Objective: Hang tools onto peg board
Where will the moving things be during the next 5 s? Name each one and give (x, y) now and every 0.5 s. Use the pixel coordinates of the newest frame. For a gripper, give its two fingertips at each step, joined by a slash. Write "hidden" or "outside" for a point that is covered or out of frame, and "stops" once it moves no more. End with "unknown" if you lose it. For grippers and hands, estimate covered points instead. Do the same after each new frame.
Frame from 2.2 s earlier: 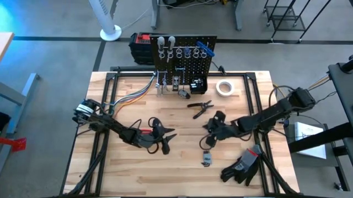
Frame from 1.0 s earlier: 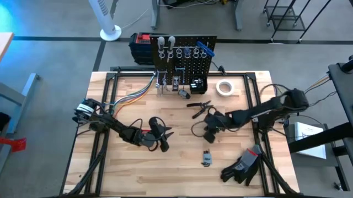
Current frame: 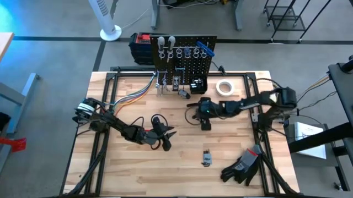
black pliers: (200, 108) hidden hidden (200, 127) (199, 130) (198, 129) (198, 130) (199, 129) (194, 123) (189, 118) (193, 119)
robot's left gripper: (174, 128)/(176, 131) (173, 128)/(175, 132) (173, 128)/(175, 132) (181, 131)/(182, 135) (182, 133)/(182, 137) (187, 133)/(187, 138) (190, 133)/(190, 138) (190, 134)/(190, 135) (187, 128)/(187, 129) (181, 124)/(182, 125) (186, 124)/(186, 125)
robot's right gripper: (196, 120)/(196, 113) (197, 122)/(196, 119) (201, 131)/(200, 130) (194, 141)/(194, 139) (198, 148)/(197, 146) (197, 145)/(196, 144) (195, 145)/(194, 144) (194, 146)/(194, 146) (196, 141)/(195, 136) (201, 123)/(203, 118) (197, 124)/(198, 118)

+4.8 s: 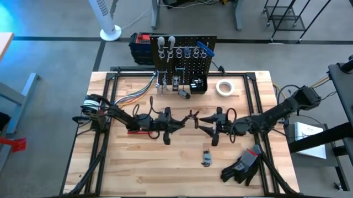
black pliers: (192, 118) (194, 120) (193, 120) (198, 98) (196, 87) (178, 93) (174, 95) stops
robot's left gripper: (185, 124)/(185, 125) (188, 127)/(188, 127) (187, 126)/(187, 127) (170, 114)/(172, 119) (149, 102)/(152, 107) (152, 97)/(155, 101) (162, 94)/(164, 100) (168, 95)/(170, 99) (162, 94)/(164, 99) (164, 94)/(167, 102) (171, 93)/(173, 99)
robot's right gripper: (198, 126)/(200, 119) (195, 122)/(196, 116) (195, 122)/(195, 121) (195, 102)/(196, 101) (203, 88)/(203, 87) (179, 94)/(179, 93) (176, 96)/(176, 95) stops

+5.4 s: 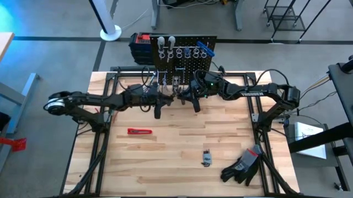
black pliers: (175, 96) (174, 95) (172, 86) (172, 90) (173, 90) (173, 89) (174, 89) (174, 89) (176, 90) stops
robot's left gripper: (173, 98)/(174, 99) (170, 95)/(170, 96) (165, 86)/(165, 87) (165, 91)/(166, 92) (168, 92)/(168, 92) (168, 90)/(168, 90) (168, 89)/(168, 90) (167, 88)/(167, 89) (166, 87)/(167, 89) (163, 85)/(164, 86) (150, 79)/(151, 81)
robot's right gripper: (177, 98)/(177, 97) (178, 103)/(177, 96) (183, 111)/(181, 103) (185, 109)/(184, 103) (185, 109)/(184, 103) (185, 109)/(184, 103) (185, 109)/(184, 103) (185, 109)/(184, 103) (185, 109)/(184, 103) (185, 109)/(184, 103) (192, 103)/(190, 97)

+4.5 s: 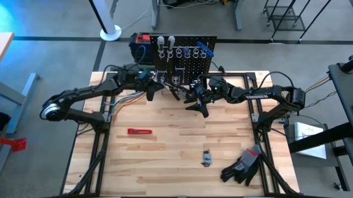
red utility knife: (140, 131) (140, 131) (140, 131) (140, 131) (140, 131) (138, 130) (144, 127) (162, 122) (180, 116) (189, 119) (190, 120)
robot's left gripper: (163, 85)/(164, 86) (150, 79)/(151, 81) (147, 104)/(148, 105) (142, 123)/(142, 126) (138, 128)/(140, 133) (136, 129)/(137, 131) (144, 125)/(144, 126) (169, 121)/(169, 122) (185, 113)/(185, 114) (192, 120)/(193, 121) (192, 119)/(192, 120)
robot's right gripper: (185, 109)/(184, 103) (192, 103)/(190, 97) (194, 97)/(194, 94) (194, 98)/(194, 94) (193, 99)/(194, 92) (193, 99)/(194, 92) (194, 98)/(194, 93) (195, 110)/(195, 108) (190, 123)/(190, 121) (190, 124)/(190, 124) (191, 125)/(191, 125)

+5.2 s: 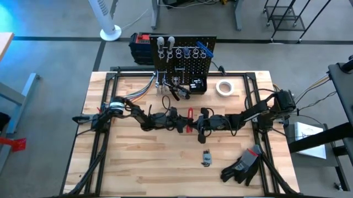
robot's right gripper: (188, 125)/(188, 125) (190, 127)/(190, 127) (191, 136)/(191, 136) (193, 137)/(193, 137) (199, 120)/(201, 117) (190, 124)/(190, 124) (189, 126)/(189, 126) (189, 130)/(189, 130) (190, 131)/(190, 131) (197, 121)/(197, 121) (200, 121)/(201, 116)

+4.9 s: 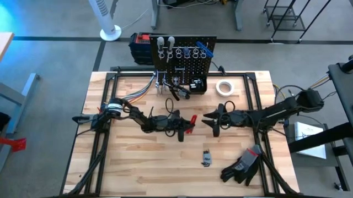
red utility knife: (191, 124) (194, 125) (196, 124) (201, 114) (203, 105) (198, 96) (195, 89) (199, 88) (200, 89) (199, 89) (195, 90)
robot's left gripper: (194, 124)/(195, 124) (198, 126)/(198, 127) (198, 125)/(198, 129) (191, 131)/(191, 134) (181, 128)/(181, 130) (177, 122)/(177, 125) stops
robot's right gripper: (202, 120)/(203, 116) (191, 126)/(192, 120) (192, 123)/(192, 122) (196, 112)/(196, 111) (198, 101)/(198, 100) (195, 89)/(195, 88) (190, 92)/(191, 87) (194, 88)/(196, 80) (204, 82)/(207, 76) (212, 88)/(213, 87) (200, 97)/(200, 97)

